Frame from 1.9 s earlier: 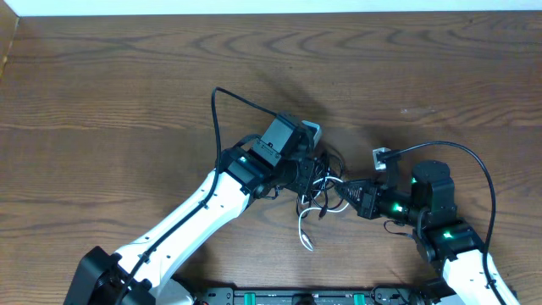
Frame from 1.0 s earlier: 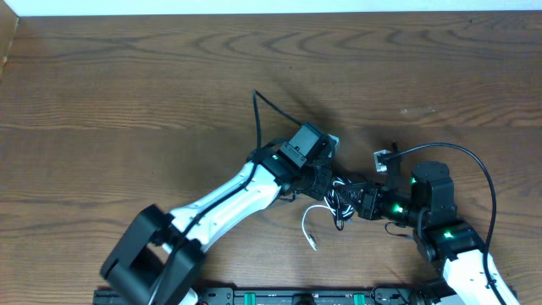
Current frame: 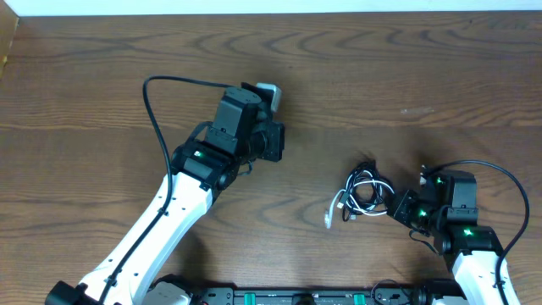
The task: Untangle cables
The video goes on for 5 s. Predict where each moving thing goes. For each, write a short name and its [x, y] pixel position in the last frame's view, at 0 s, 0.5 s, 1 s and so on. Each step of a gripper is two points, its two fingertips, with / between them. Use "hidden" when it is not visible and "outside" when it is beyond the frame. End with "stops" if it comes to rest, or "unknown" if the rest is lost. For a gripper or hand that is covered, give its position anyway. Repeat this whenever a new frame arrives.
black cable: [366, 188] [361, 188] [357, 188] [355, 190] [352, 193] [340, 180] [318, 153] [314, 148] [318, 154] [322, 158] [313, 146]
white cable: [360, 197] [355, 197] [350, 198] [348, 201] [346, 205] [332, 191] [307, 160] [302, 156] [308, 163] [312, 166] [308, 162]
robot's left gripper: [281, 129]/[284, 129] [301, 147]/[330, 165] [329, 159]/[352, 179] [339, 173]/[348, 180] [353, 187]/[355, 188] [312, 153]/[314, 153] [295, 129]/[297, 129] [294, 133]/[296, 133] [304, 139]/[306, 140] [309, 143]/[311, 144] [289, 130]/[291, 131]
robot's right gripper: [386, 199]/[386, 199] [372, 195]/[372, 195] [367, 198]/[367, 198] [366, 202]/[366, 202] [366, 205]/[366, 205] [376, 208]/[376, 208] [359, 183]/[364, 182] [352, 168]/[358, 159] [332, 167]/[338, 162] [330, 168]/[330, 168] [340, 181]/[340, 181]

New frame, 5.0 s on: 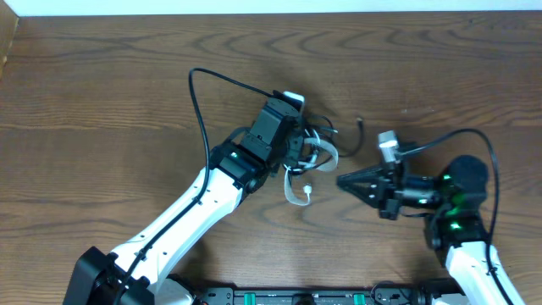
black cable: [313, 146] [311, 142] [316, 145] [334, 149] [344, 153] [347, 155] [341, 150] [336, 149] [316, 143] [297, 115] [296, 127]
white cable: [308, 162] [306, 156] [311, 160] [332, 159] [341, 163] [347, 167] [341, 161] [337, 161] [326, 163] [303, 131] [302, 135]
robot's left gripper: [289, 130]/[291, 131] [281, 125]/[283, 125] [295, 131]/[297, 132] [318, 135]/[320, 135] [339, 145]/[341, 146] [341, 153]/[342, 153] [318, 138]/[319, 139] [313, 138]/[314, 138] [312, 139]/[313, 139] [282, 107]/[283, 107] [289, 113]/[290, 113]
robot's right gripper: [340, 181]/[340, 181] [376, 166]/[377, 161] [343, 172]/[350, 171] [334, 170]/[345, 172] [345, 162]/[345, 162] [355, 168]/[355, 168] [352, 163]/[353, 163] [350, 167]/[350, 167] [344, 179]/[346, 180] [335, 209]/[346, 208] [322, 184]/[329, 174]

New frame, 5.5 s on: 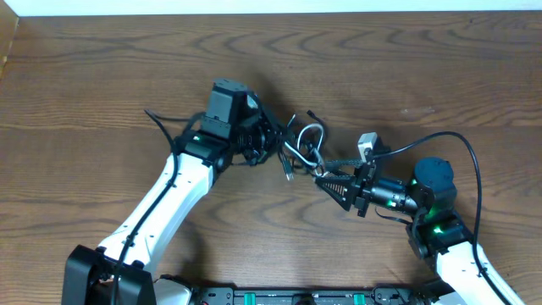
black cable: [300, 151] [304, 157] [305, 161] [306, 164] [308, 168] [311, 172] [314, 179] stops
white cable: [307, 149] [309, 154] [310, 158] [311, 160] [315, 162] [318, 164] [320, 178] [320, 186] [324, 186] stops
robot's left gripper: [291, 137]/[292, 136] [295, 146]/[296, 144] [296, 153]/[297, 151] [298, 154]/[299, 153] [302, 158]/[304, 156] [306, 158]/[307, 156] [297, 168]/[319, 150] [291, 167]/[321, 150] [282, 161]/[314, 145] stops
robot's right gripper: [316, 180]/[323, 167] [308, 184]/[317, 174] [311, 178]/[320, 168] [311, 178]/[320, 170] [309, 181]/[315, 175] [313, 176]/[313, 176] [332, 162]/[332, 162] [331, 180]/[335, 179] [335, 216]/[339, 220] [337, 207]/[340, 211] [330, 207]/[330, 207]

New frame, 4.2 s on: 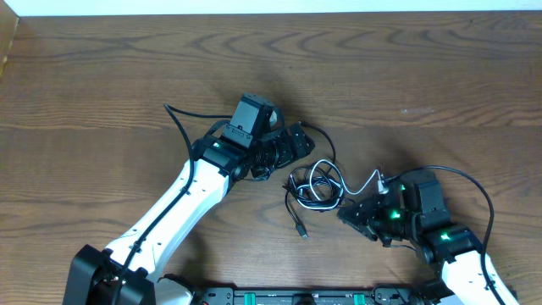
robot's left gripper: [282, 161]/[314, 145] [282, 161]/[314, 145] [282, 161]/[314, 145] [282, 162]/[314, 146] [281, 164]/[313, 148] [281, 164]/[313, 148] [281, 164]/[313, 148] [271, 177]/[308, 173] [275, 183]/[314, 190] [284, 193]/[300, 196] [290, 191]/[292, 191]
robot's right gripper: [339, 212]/[342, 216] [328, 205]/[330, 207] [330, 208]/[330, 208] [335, 215]/[338, 216] [327, 202]/[333, 207] [326, 207]/[327, 208] [329, 211]/[329, 211] [342, 224]/[342, 224] [344, 226]/[344, 226] [345, 229]/[345, 229] [329, 221]/[333, 223]

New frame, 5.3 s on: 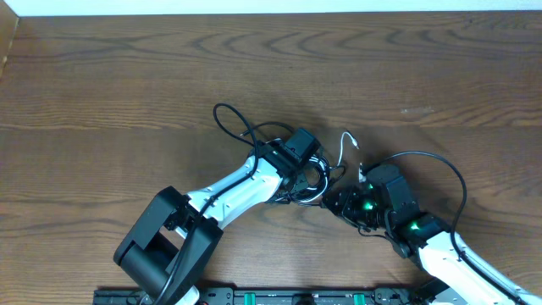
black cable: [302, 173] [299, 171] [296, 170] [294, 170] [291, 170] [296, 170] [303, 173] [303, 172] [303, 173] [304, 174] [333, 173]
white cable: [317, 172] [314, 170] [312, 169] [311, 168] [309, 166] [310, 167] [313, 173] [313, 174] [314, 176] [315, 176] [342, 177]
robot's left gripper: [286, 188]/[288, 188] [285, 188]/[287, 187] [283, 187]/[285, 186] [282, 187]/[285, 186] [282, 188]/[285, 187] [281, 186]/[283, 185] [268, 179]/[280, 175] [267, 171]/[269, 171] [271, 173]/[273, 172] [273, 172]/[275, 172] [304, 179]/[306, 178]
robot's right gripper: [323, 201]/[328, 204] [320, 187]/[323, 190] [316, 189]/[318, 191] [313, 187]/[316, 189] [312, 187]/[312, 187] [315, 190]/[315, 190] [346, 212]/[346, 212] [350, 210]/[351, 211] [317, 209]/[321, 211] [334, 230]/[335, 231] [355, 212]/[362, 216]

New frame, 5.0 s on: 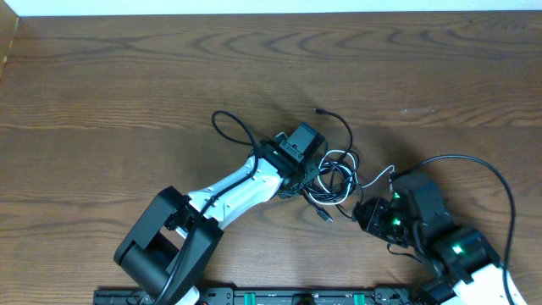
black cable: [333, 173] [330, 171] [329, 172] [328, 171] [324, 168] [319, 167] [326, 174] [322, 171] [320, 167] [317, 169] [315, 171]
white cable: [342, 177] [337, 176] [336, 176] [335, 175] [332, 172] [327, 171] [331, 180] [330, 178] [330, 176] [327, 177] [324, 178]
robot's left gripper: [304, 179]/[306, 178] [301, 177]/[303, 176] [300, 178]/[301, 177] [300, 178]/[301, 177] [297, 177]/[298, 176] [296, 178]/[297, 177] [293, 177]/[297, 175] [293, 176]/[295, 175] [297, 183]/[299, 181] [296, 189]/[297, 187] [285, 180]/[287, 178]
robot's right gripper: [355, 212]/[362, 216] [327, 202]/[329, 204] [325, 210]/[332, 215] [327, 201]/[334, 208] [325, 195]/[329, 199] [329, 202]/[329, 202] [380, 237]/[380, 237] [324, 207]/[348, 221] [327, 205]/[344, 221] [329, 205]/[329, 205] [357, 226]/[357, 226]

